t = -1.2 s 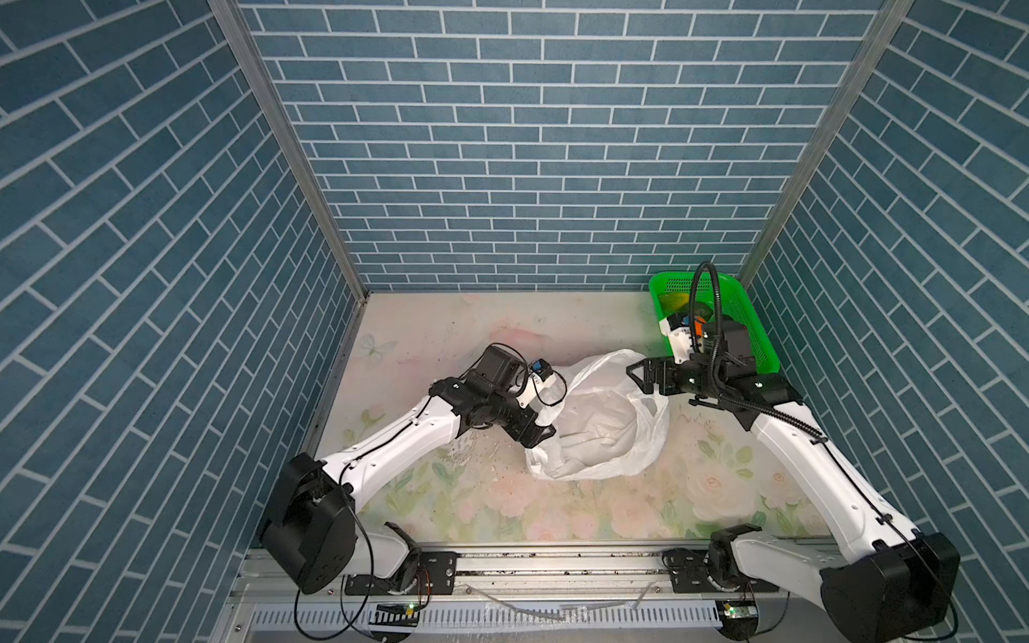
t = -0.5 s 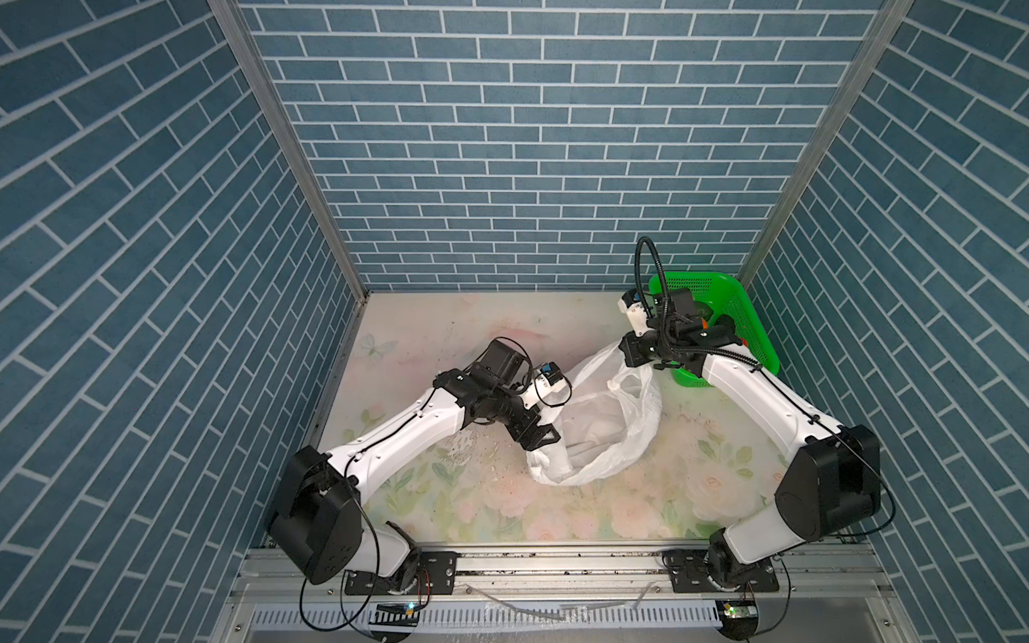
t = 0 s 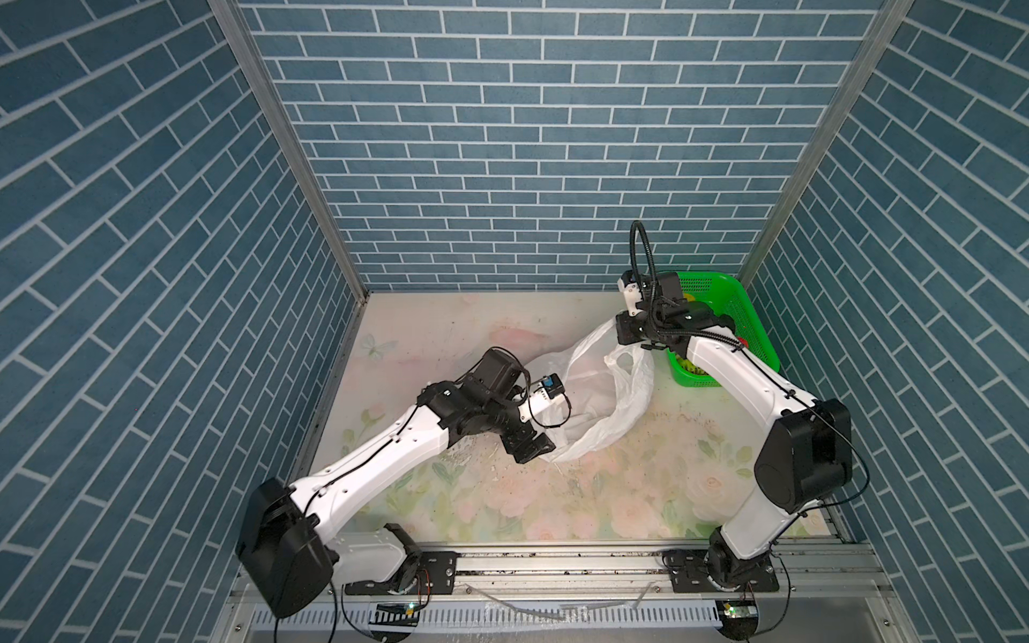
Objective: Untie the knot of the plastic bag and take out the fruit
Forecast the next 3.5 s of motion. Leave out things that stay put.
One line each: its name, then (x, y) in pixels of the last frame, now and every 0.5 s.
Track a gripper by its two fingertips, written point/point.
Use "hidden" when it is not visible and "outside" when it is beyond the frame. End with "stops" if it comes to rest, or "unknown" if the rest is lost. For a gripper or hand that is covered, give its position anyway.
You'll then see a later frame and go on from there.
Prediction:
robot's left gripper: (537, 415)/(553, 449) (503, 398)/(530, 426) (445, 390)/(484, 404) (401, 395)/(445, 398) (404, 388)/(444, 391) (403, 385)/(441, 386) (403, 381)/(441, 382) unknown
robot's right gripper: (618, 323)/(619, 323) (613, 342)/(642, 335) (671, 379)/(709, 383) (700, 375)/(737, 387) (690, 377)/(725, 385) (689, 379)/(724, 385) (682, 377)/(718, 381) unknown

